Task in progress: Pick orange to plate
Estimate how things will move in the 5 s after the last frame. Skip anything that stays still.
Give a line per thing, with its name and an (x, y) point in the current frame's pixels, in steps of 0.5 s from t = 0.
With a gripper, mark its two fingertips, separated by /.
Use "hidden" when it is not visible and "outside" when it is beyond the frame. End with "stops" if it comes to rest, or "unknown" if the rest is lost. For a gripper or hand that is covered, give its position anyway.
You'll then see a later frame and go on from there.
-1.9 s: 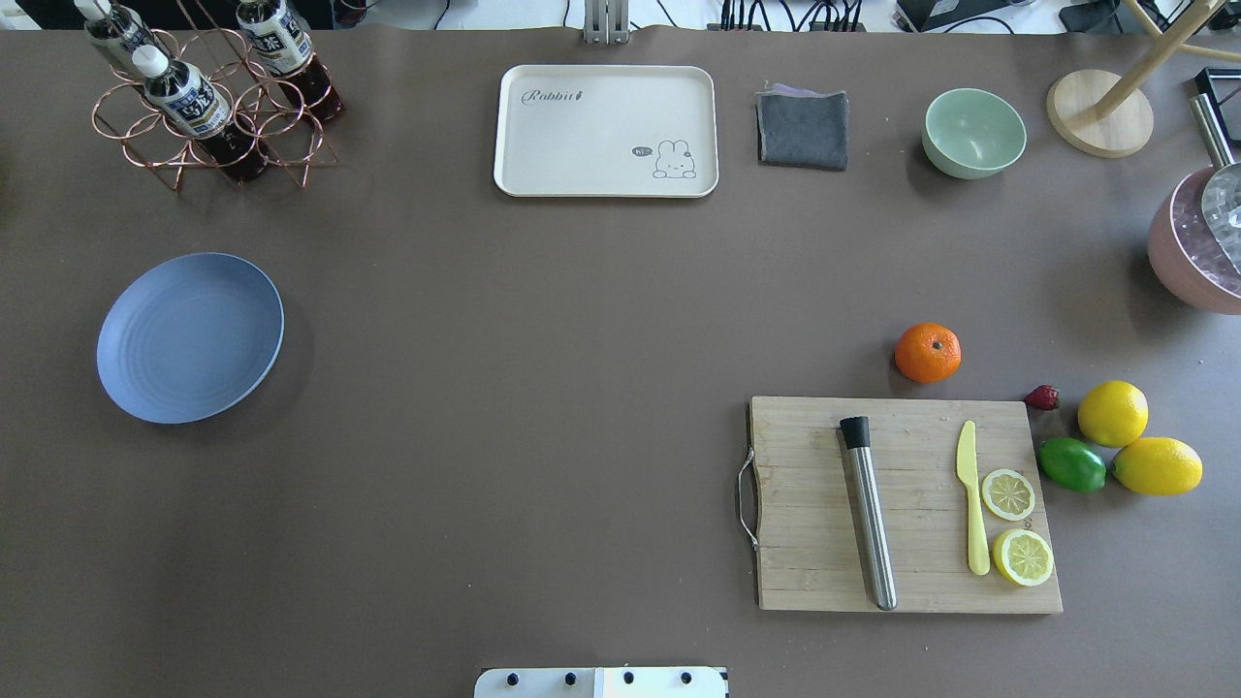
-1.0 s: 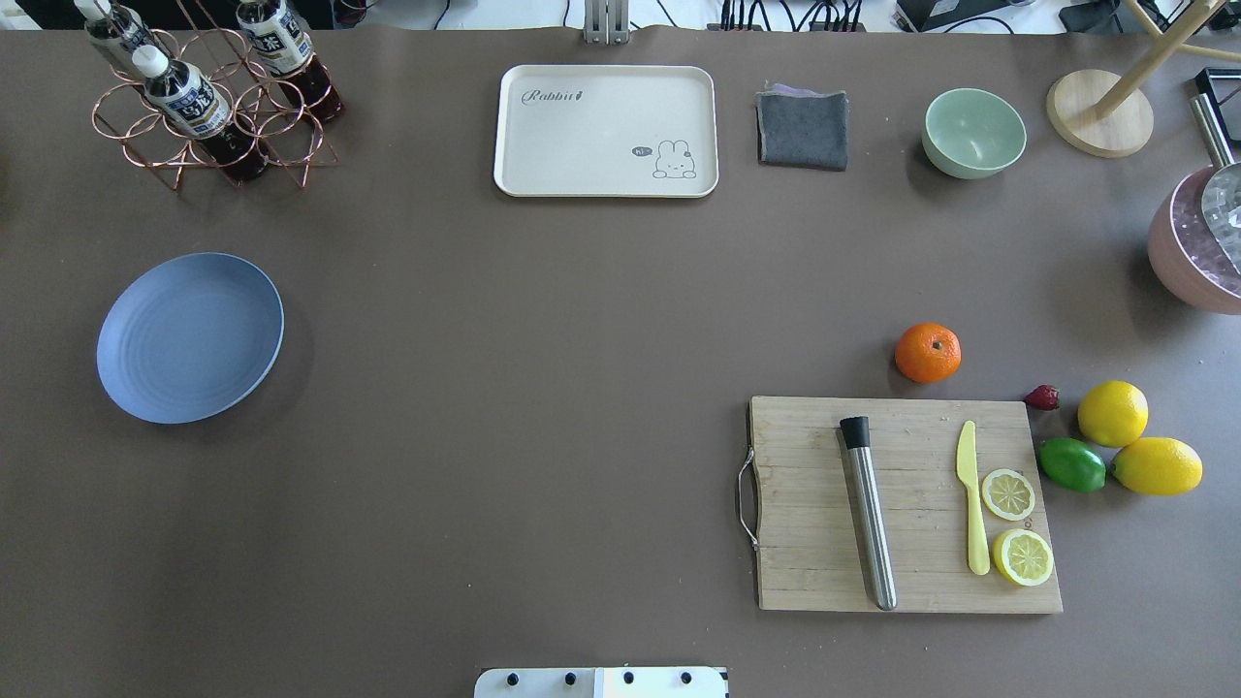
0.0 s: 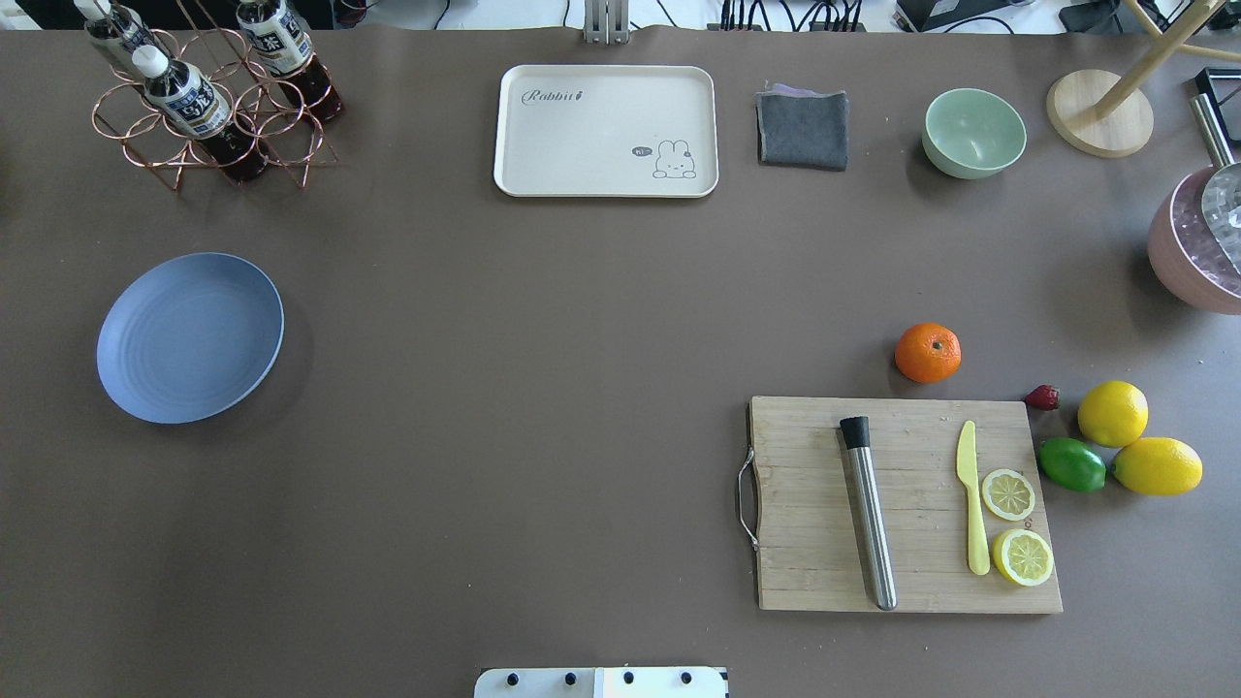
blue plate: (190, 337) (190, 337) (190, 337) (190, 337) (190, 337) (190, 337) (191, 339) (193, 348) (233, 339) (344, 316) (542, 377)
robot's left gripper: outside outside outside outside outside outside/(41, 311) (88, 327)/(129, 332) (114, 335)/(134, 339) (151, 321)/(155, 322) (246, 301)/(249, 301) (457, 381)/(460, 381)
robot's right gripper: outside outside outside outside outside outside outside outside outside (1192, 306)/outside (999, 320)/(1066, 314)

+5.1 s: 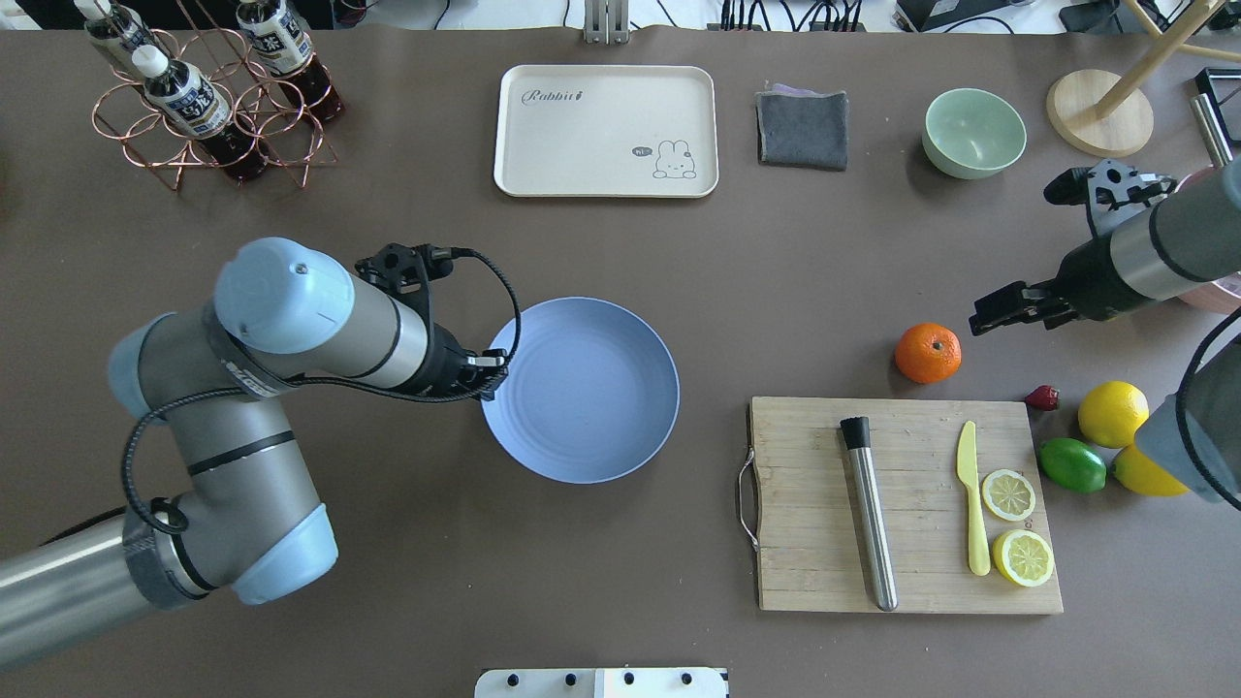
blue plate: (580, 390) (612, 401) (602, 391) stops
orange: (927, 353) (927, 353) (927, 353) (927, 353) (907, 343) (779, 338) (631, 383) (601, 394) stops
robot's left gripper: (484, 391)/(488, 390) (529, 410)/(532, 409) (513, 388)/(517, 388) (508, 391)/(513, 390) (492, 390)/(534, 384) (432, 357)/(499, 348) (361, 317)/(427, 308) (339, 316)/(405, 307) (338, 316)/(404, 306) (338, 316)/(404, 306) (317, 293)/(384, 282)
robot's right gripper: (972, 326)/(1039, 320) (899, 346)/(965, 339) (896, 349)/(960, 341) (896, 356)/(959, 347) (881, 351)/(935, 343) (742, 343)/(800, 337) (597, 387)/(657, 382) (570, 396)/(629, 392) (574, 399)/(632, 394) (567, 398)/(636, 393) (597, 361)/(672, 359)

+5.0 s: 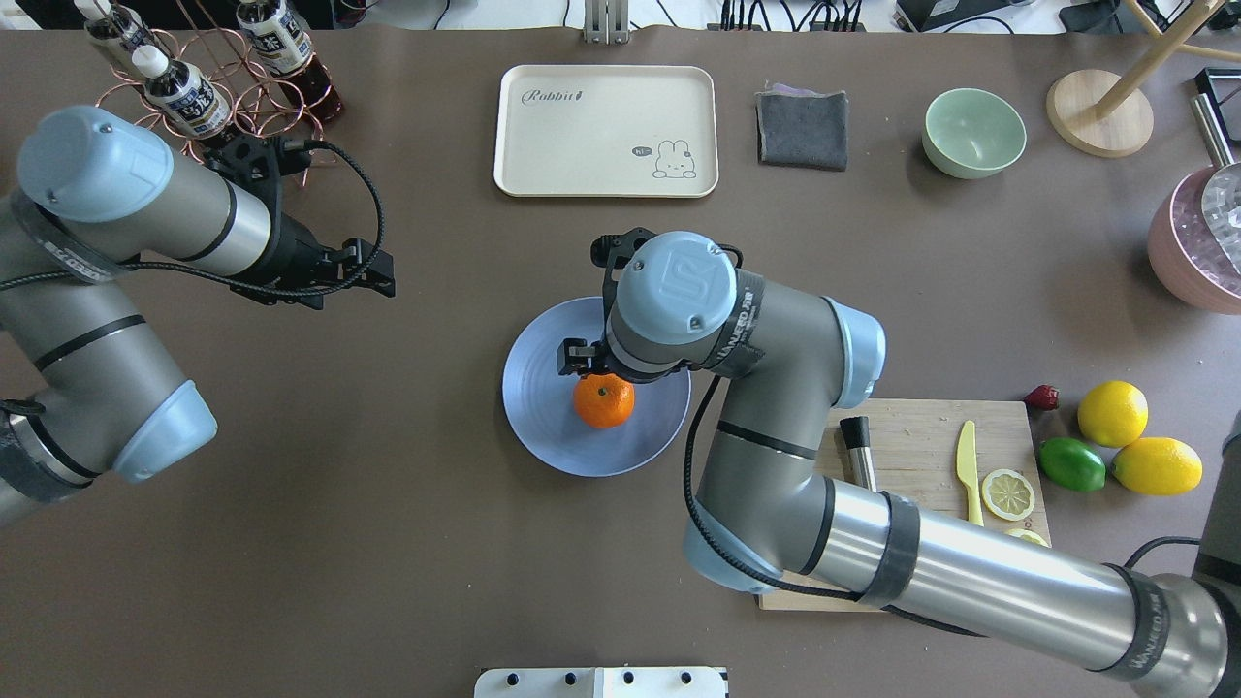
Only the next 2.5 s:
robot's left gripper: (324, 299)/(390, 288) (153, 217)/(229, 218) outside outside outside outside
robot's right gripper: (587, 367)/(662, 365) (788, 269)/(862, 268) (1120, 239)/(1189, 222) outside outside outside

